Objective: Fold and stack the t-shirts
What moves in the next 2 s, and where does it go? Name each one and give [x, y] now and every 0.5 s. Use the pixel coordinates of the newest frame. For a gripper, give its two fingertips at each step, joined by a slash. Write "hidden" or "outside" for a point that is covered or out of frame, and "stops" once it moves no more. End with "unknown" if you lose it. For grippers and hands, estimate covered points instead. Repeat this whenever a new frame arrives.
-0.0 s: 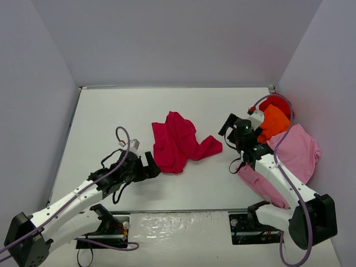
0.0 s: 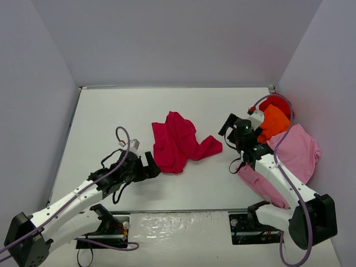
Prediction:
left gripper: [148, 152]/[160, 170] [153, 145]/[160, 165] [157, 138]/[161, 159] [157, 150]/[160, 160] [157, 158]/[159, 161]
right gripper: [220, 134]/[238, 144] [211, 144]/[229, 149] [202, 153]/[219, 155] [208, 152]/[215, 153] [211, 151]/[213, 152]

